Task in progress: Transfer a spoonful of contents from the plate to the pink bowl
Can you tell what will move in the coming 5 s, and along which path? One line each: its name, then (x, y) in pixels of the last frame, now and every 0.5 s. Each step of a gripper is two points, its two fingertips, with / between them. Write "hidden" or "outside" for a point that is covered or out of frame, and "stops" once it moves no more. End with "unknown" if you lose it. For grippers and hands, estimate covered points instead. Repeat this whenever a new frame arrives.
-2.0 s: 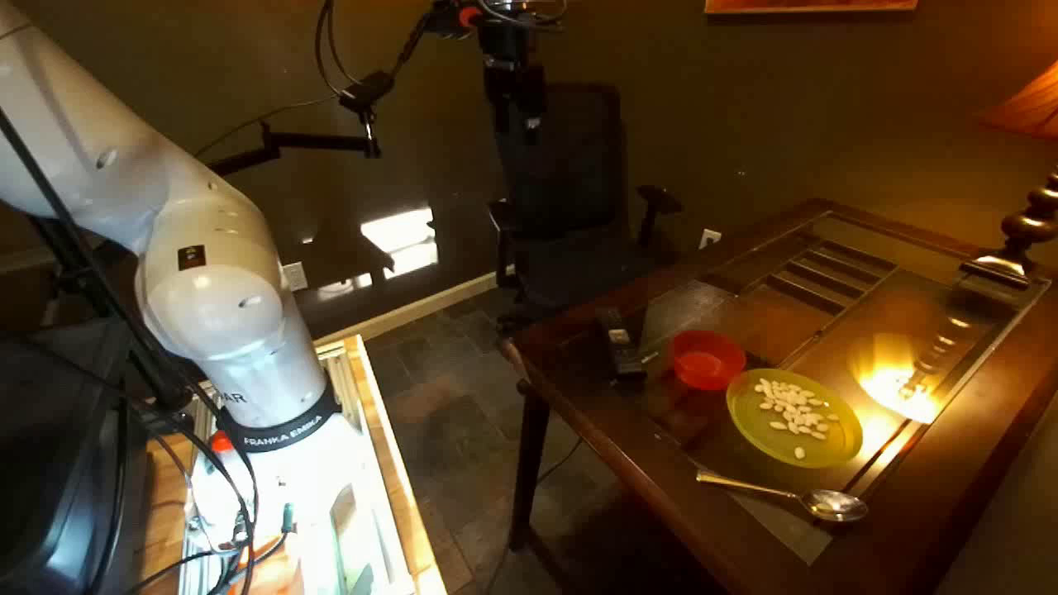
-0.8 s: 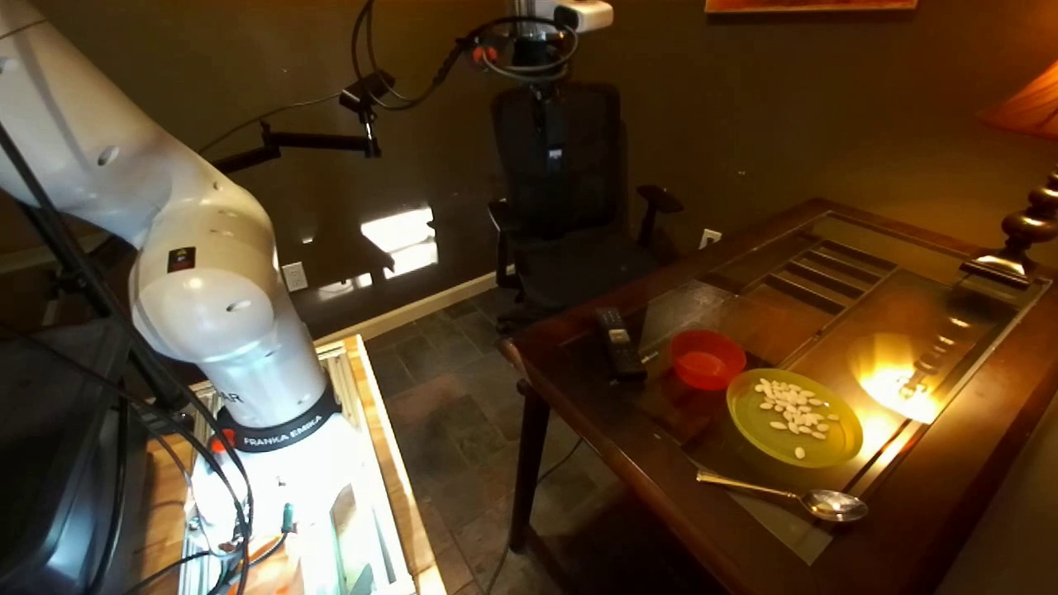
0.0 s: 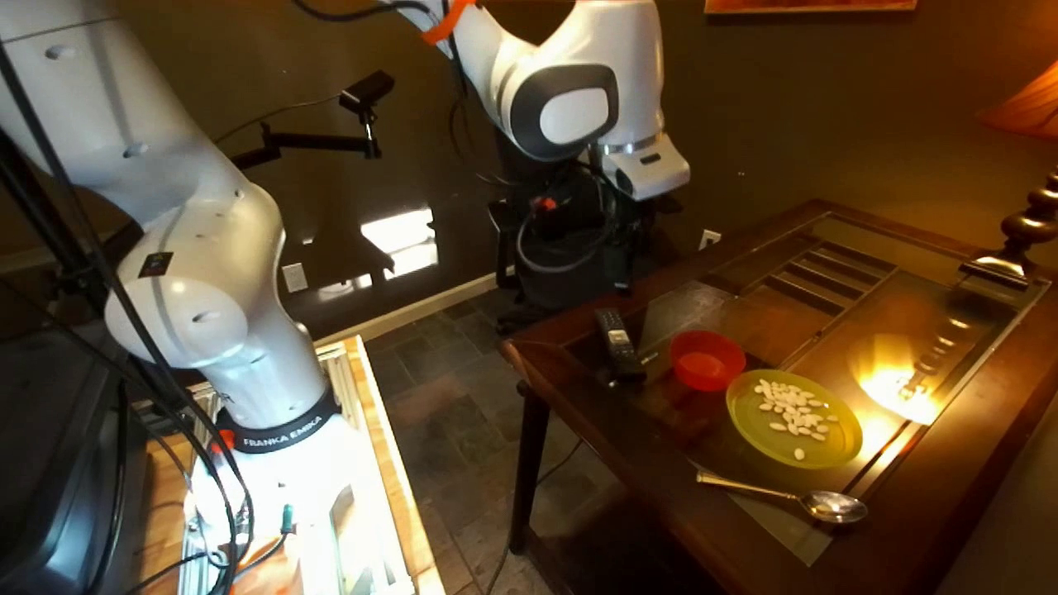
metal spoon: (793, 497) (793, 497) (793, 497) (793, 497) (793, 497) (796, 497) (799, 496) (824, 475) (810, 400) (788, 388) (755, 385)
gripper: (627, 292)/(643, 256) (699, 379)/(724, 336) (710, 409)/(735, 365) (753, 453)/(767, 404) (766, 486)/(770, 442) (777, 503)/(778, 478) (789, 498)/(789, 493) (812, 482)/(812, 477) (806, 403)/(804, 398) (792, 393)/(790, 389) (743, 390)/(740, 386)

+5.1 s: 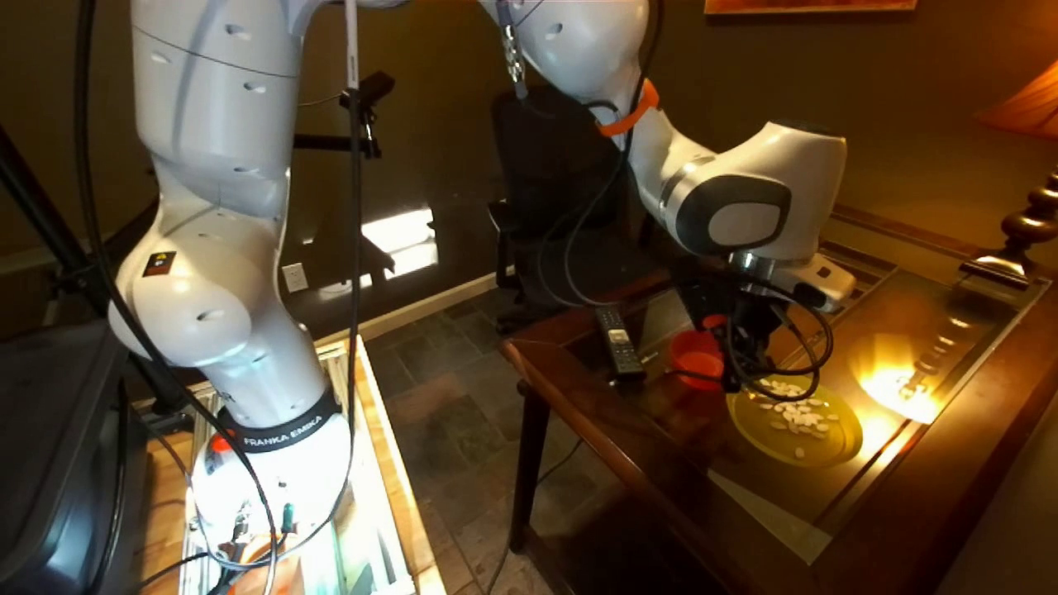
metal spoon: (746, 383) (752, 397) (746, 395) (728, 395) (739, 397) (741, 400) (746, 397) (754, 393) (762, 389) (769, 386) (776, 383)
gripper: (733, 391)/(731, 387) (737, 403)/(735, 399) (726, 402)/(725, 398) (715, 402)/(713, 398) (730, 408)/(728, 404) (733, 412)/(732, 408) (740, 406)/(738, 401) (750, 400)/(747, 396) (758, 397)/(756, 393) (764, 391)/(762, 387) (772, 389)/(770, 385)

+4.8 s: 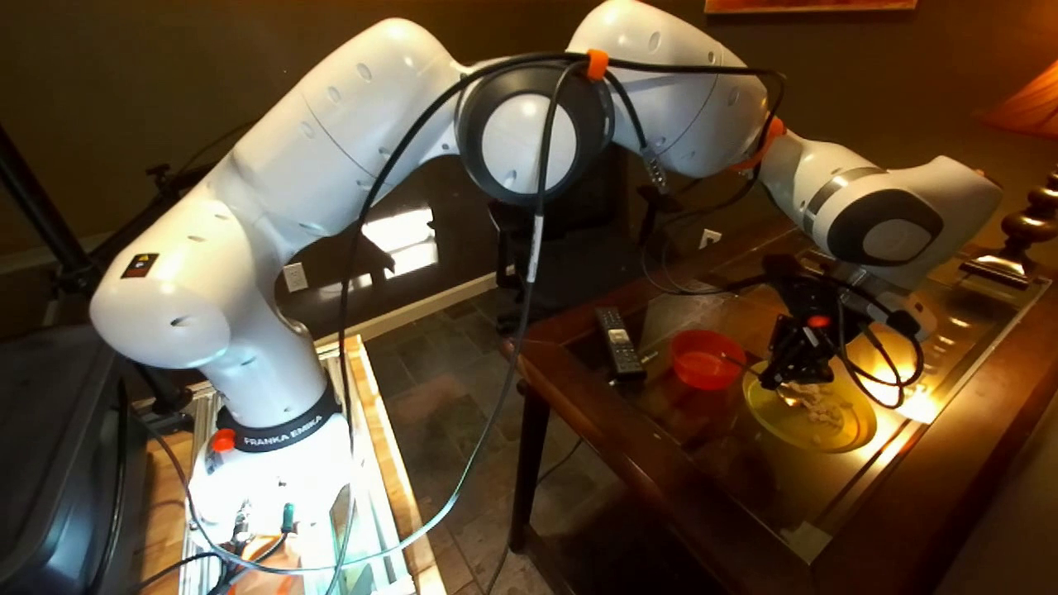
metal spoon: (772, 383) (783, 382) (791, 380) (796, 378) (800, 375) (805, 374) (815, 375) (820, 373) (816, 369) (785, 355) (737, 336)
gripper: (769, 389)/(767, 385) (777, 388)/(775, 384) (783, 385)/(780, 381) (787, 380)/(785, 376) (796, 379)/(794, 375) (804, 381)/(802, 377) (809, 381)/(809, 377) (819, 379)/(819, 375) (806, 375)/(807, 371) (803, 368)/(803, 364) (756, 338)/(756, 334)

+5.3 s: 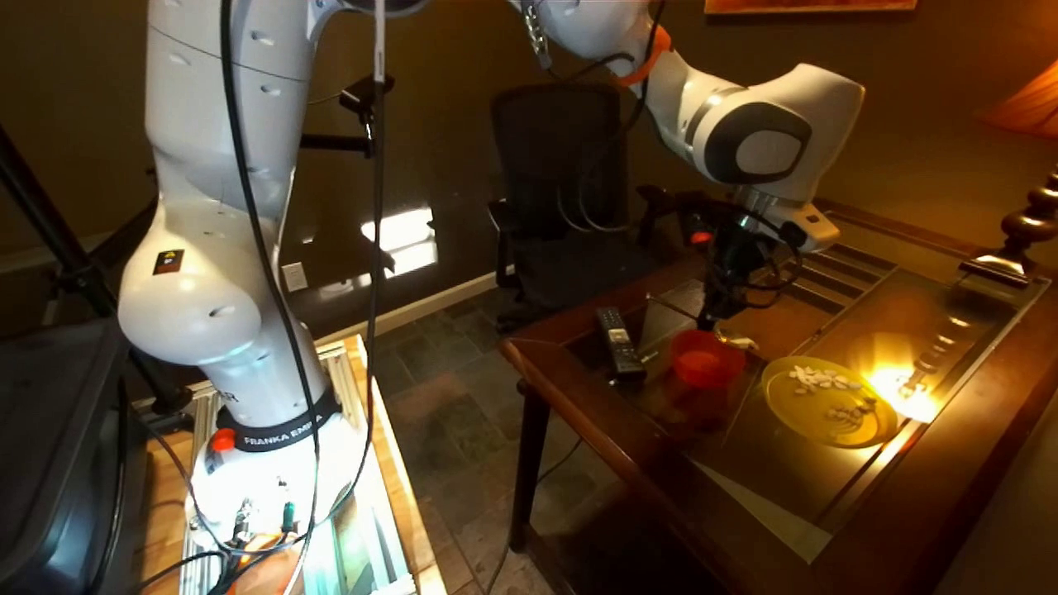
metal spoon: (711, 326) (684, 316) (657, 307) (661, 294) (675, 289) (691, 288) (706, 286) (724, 289) (744, 296) (761, 326) (767, 345)
gripper: (706, 331)/(706, 328) (654, 321)/(653, 318) (650, 314)/(649, 311) (658, 299)/(657, 294) (671, 301)/(671, 296) (677, 294)/(678, 289) (700, 291)/(700, 286) (717, 281)/(716, 277) (743, 297)/(741, 293) (769, 335)/(767, 332) (761, 348)/(759, 344)

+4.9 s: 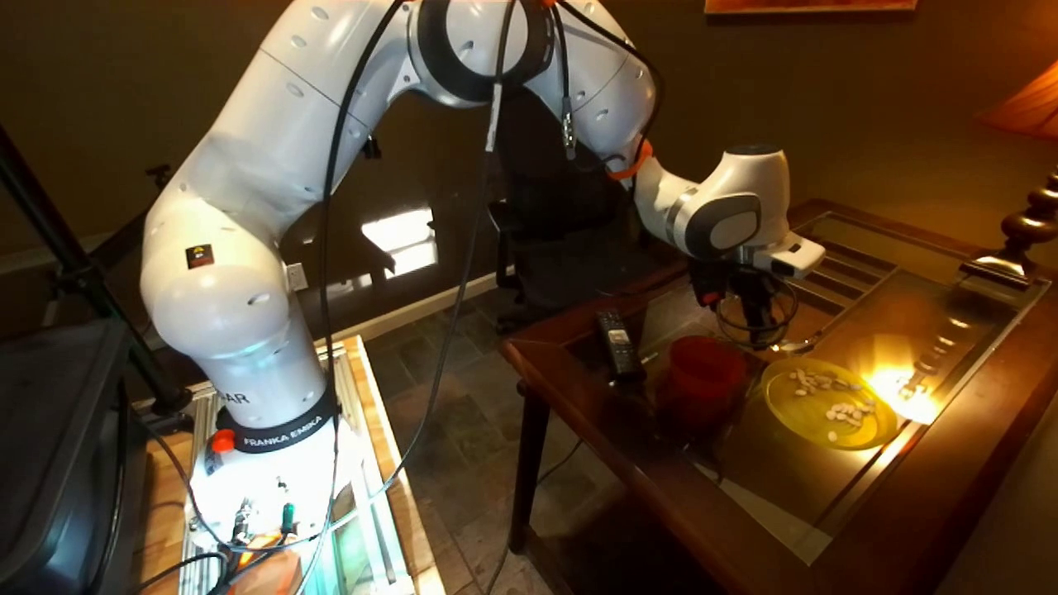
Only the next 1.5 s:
gripper: (761, 347)/(760, 344) (750, 351)/(748, 348) (753, 354)/(747, 345) (784, 319)/(766, 296)

